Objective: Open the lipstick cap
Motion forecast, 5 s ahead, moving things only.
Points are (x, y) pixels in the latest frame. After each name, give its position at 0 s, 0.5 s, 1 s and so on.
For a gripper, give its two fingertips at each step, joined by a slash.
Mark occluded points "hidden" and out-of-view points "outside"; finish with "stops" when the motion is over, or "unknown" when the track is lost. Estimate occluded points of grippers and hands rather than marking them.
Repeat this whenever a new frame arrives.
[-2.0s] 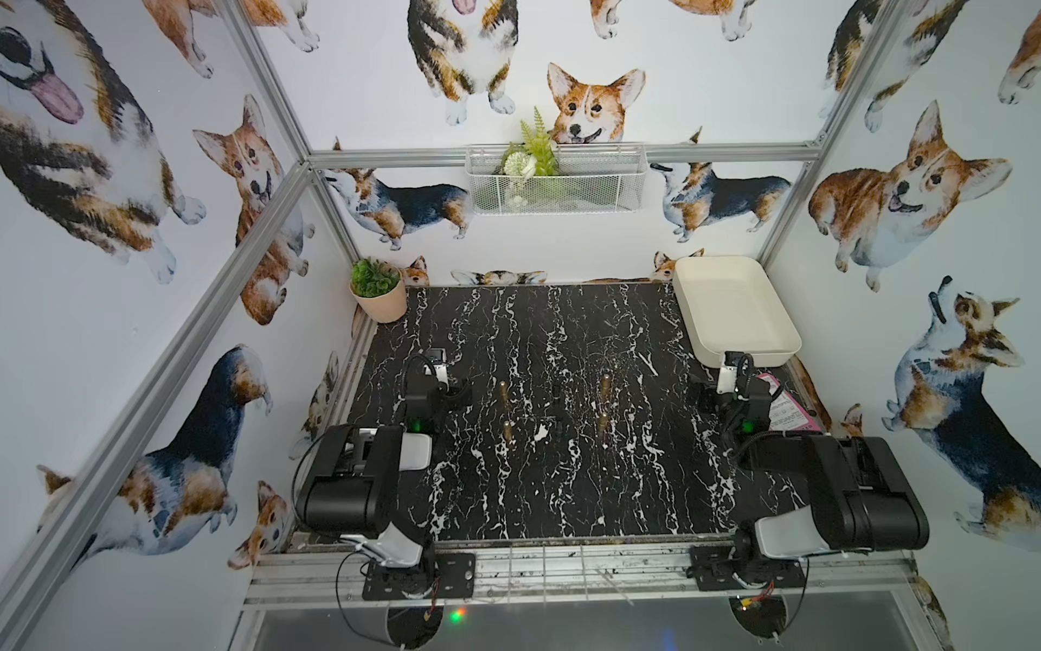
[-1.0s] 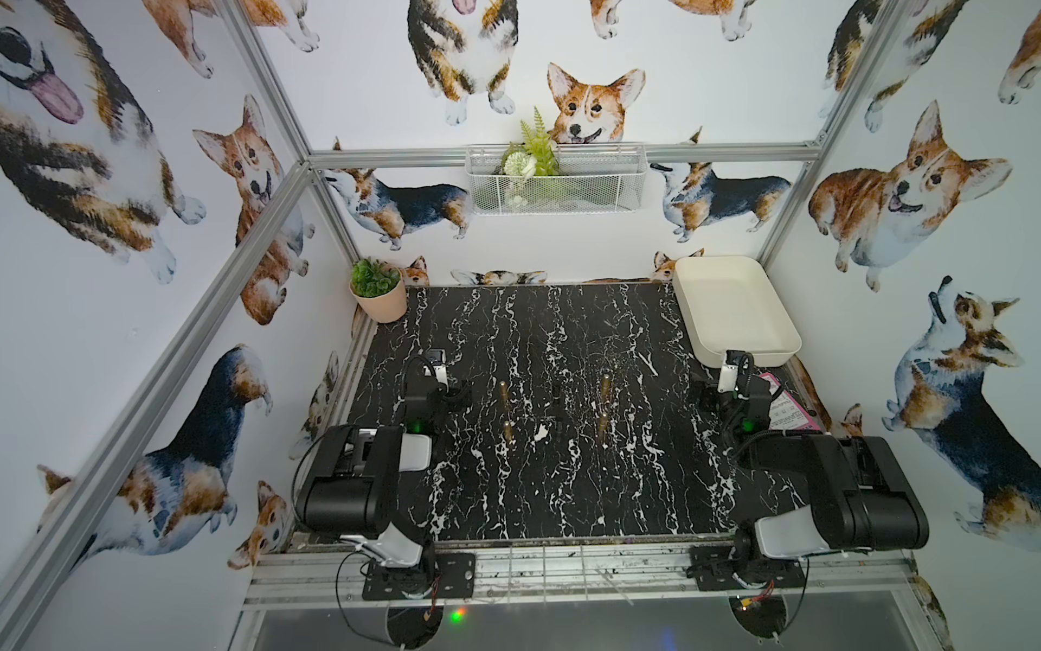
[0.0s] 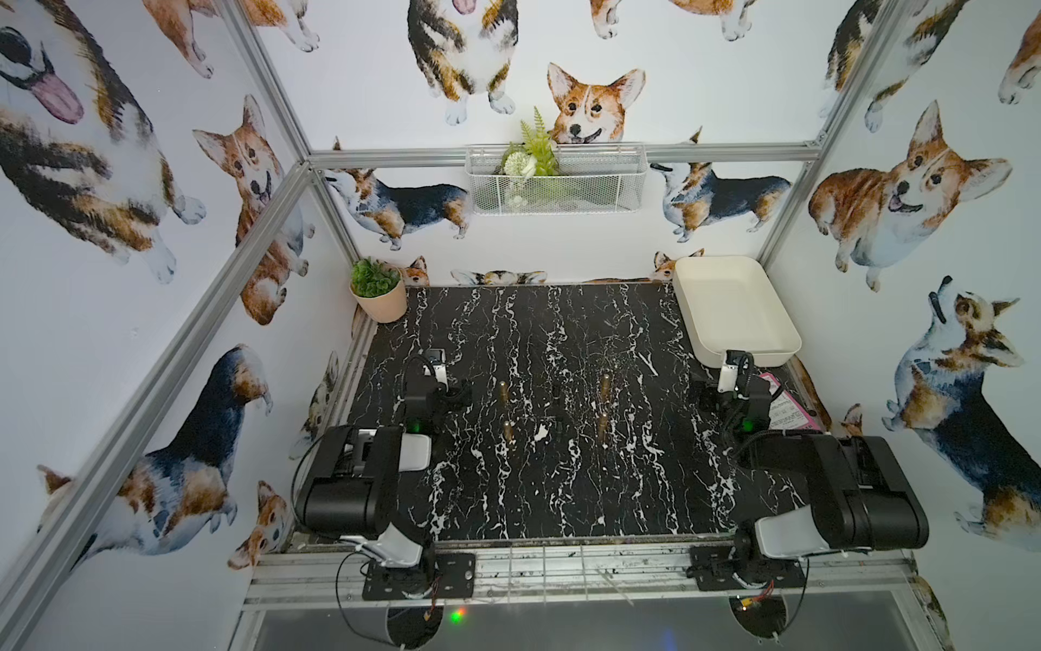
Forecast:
left gripper: (468, 386)/(468, 402) (468, 386)/(468, 402) (468, 374)/(465, 392) (473, 339)/(459, 356) (495, 351)/(475, 362) (513, 369)/(489, 374) (517, 381)/(493, 384) (516, 386)/(493, 388) (511, 387)/(496, 389) (509, 385)/(498, 387) (513, 370)/(502, 372)
right gripper: (690, 386)/(690, 404) (690, 386)/(690, 404) (696, 371)/(696, 391) (701, 334)/(698, 357) (652, 340)/(652, 360) (620, 360)/(623, 378) (611, 367)/(614, 385) (609, 369)/(612, 387) stops

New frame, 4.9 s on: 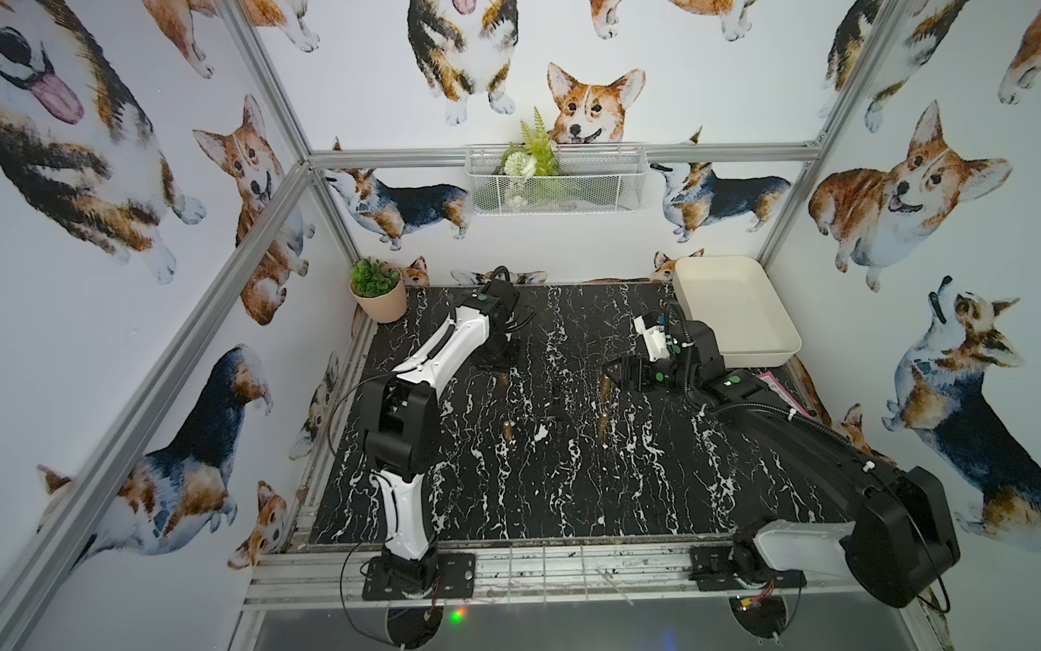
gold lipstick cap: (503, 374) (535, 367) (560, 376) (564, 376) (568, 376) (569, 375) (567, 372) (553, 358) (506, 363) (485, 375) (481, 386)
gold lipstick body: (504, 381) (540, 372) (566, 381) (573, 381) (576, 381) (576, 381) (576, 382) (577, 386) (581, 380) stops
left gripper: (509, 371)/(498, 373) (539, 362)/(529, 368) (561, 369)/(553, 376) (566, 369)/(558, 376) (569, 369)/(561, 376) (570, 368)/(562, 376) (568, 365)/(560, 373) (554, 352)/(546, 359) (511, 359)/(500, 363) (492, 373)/(481, 375) (488, 385)/(477, 386)
right gripper: (605, 365)/(608, 382) (588, 381)/(586, 398) (581, 382)/(577, 399) (581, 381)/(574, 395) (582, 381)/(574, 394) (583, 382)/(576, 392) (585, 384)/(578, 392) (588, 389)/(580, 398) (591, 384)/(583, 392) stops

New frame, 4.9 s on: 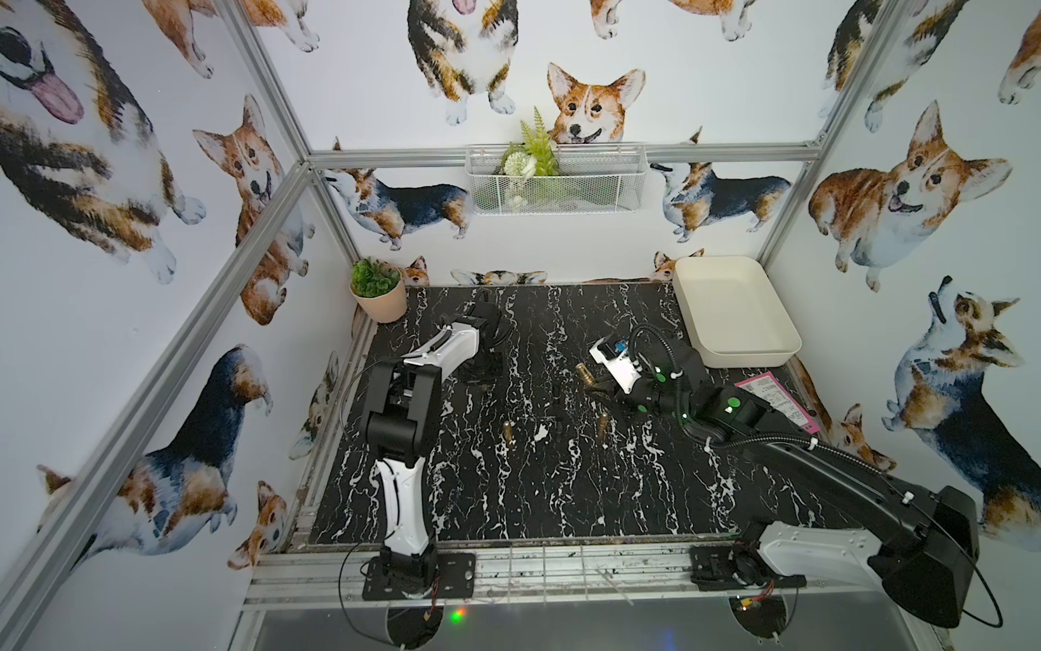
left gripper: (488, 384)/(477, 386) (488, 386)/(477, 388) (491, 387)/(473, 389) (501, 356)/(484, 367) (535, 352)/(524, 367) (558, 359)/(548, 374) (566, 366)/(555, 379) (568, 369)/(556, 382) stops

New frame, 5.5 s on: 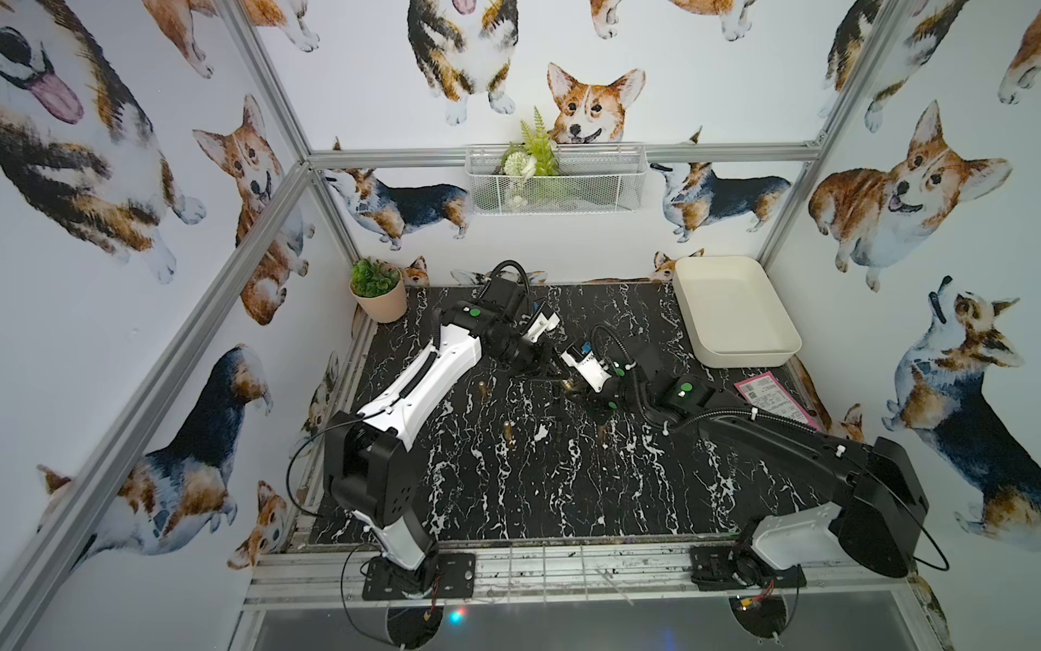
gold lipstick body: (568, 384) (566, 385) (562, 383) (536, 364) (523, 366) (515, 374) stops
left gripper: (566, 378)/(560, 384) (566, 379)/(558, 385) (562, 375)/(554, 382) (538, 356)/(528, 361) (526, 359)/(516, 363) (519, 368)/(509, 371) (512, 378)/(501, 379) (516, 378)/(505, 380) (520, 379)/(507, 381) (525, 381)/(506, 382) (540, 373)/(520, 375)
right gripper: (577, 386)/(569, 394) (579, 384)/(567, 396) (580, 383)/(567, 398) (594, 376)/(582, 391) (602, 375)/(590, 389) (607, 376)/(596, 390) (613, 378)/(602, 391) stops

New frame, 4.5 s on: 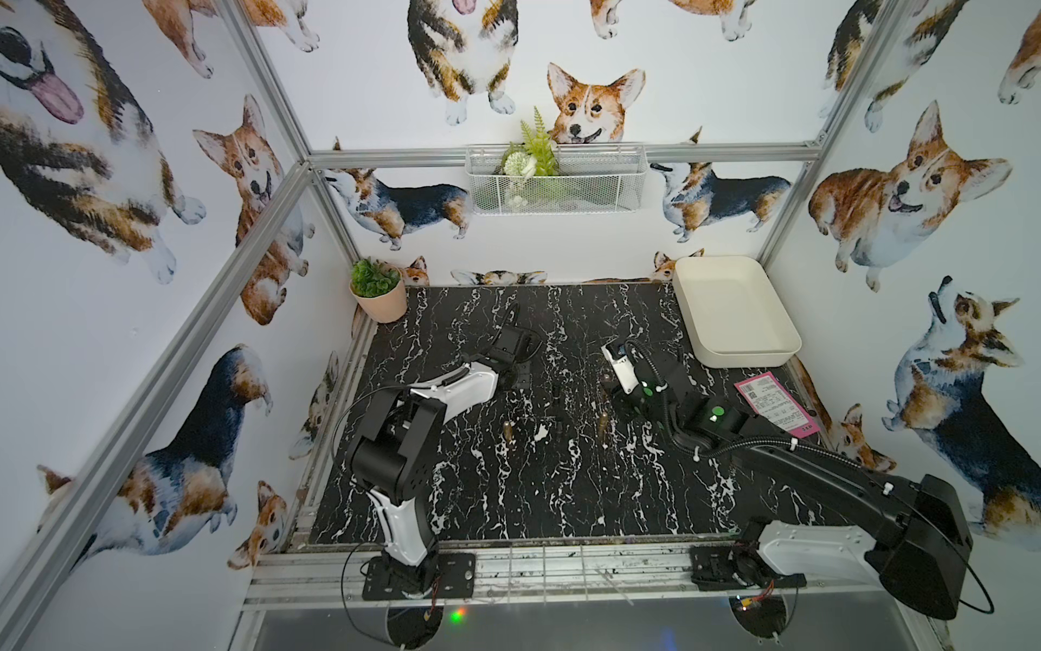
black lipstick cap: (556, 387) (556, 387) (556, 387) (556, 387) (556, 387) (556, 387) (557, 386) (559, 379) (576, 372) (596, 370) (602, 370)
black and rose-gold lipstick body: (556, 394) (556, 394) (556, 394) (556, 394) (556, 394) (556, 394) (557, 392) (560, 385) (581, 379) (602, 377) (608, 378)
left gripper: (525, 381)/(506, 382) (540, 373)/(520, 375) (555, 365)/(534, 368) (569, 356)/(548, 361) (569, 371)/(547, 374) (568, 383)/(548, 385) (563, 384)/(552, 386) (565, 376)/(554, 379) (581, 367)/(570, 372) (598, 364)/(589, 371) (603, 365)/(595, 373)

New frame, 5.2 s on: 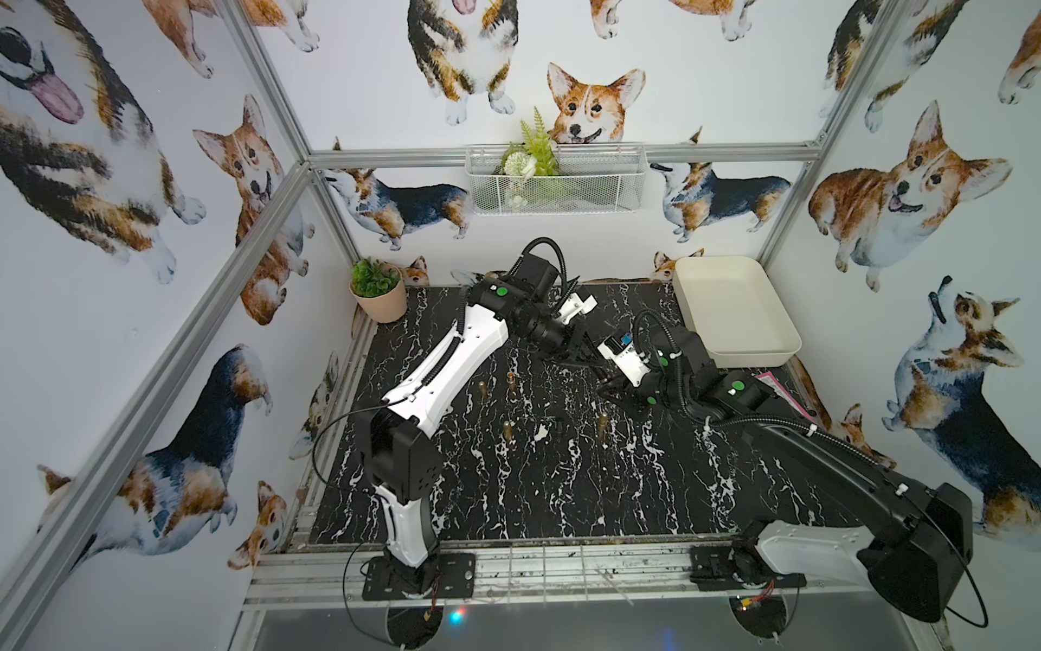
black lipstick cap: (602, 369) (582, 356) (553, 346) (548, 363) (544, 371) stops
left gripper: (603, 365)/(595, 373) (584, 349)/(576, 357) (558, 341)/(547, 346) (555, 360)/(543, 362) (551, 368)/(539, 369) (549, 371)/(537, 373) (549, 373)/(536, 374) (552, 373)/(533, 374) (553, 359)/(532, 363) (568, 335)/(551, 347) (595, 337)/(584, 350)

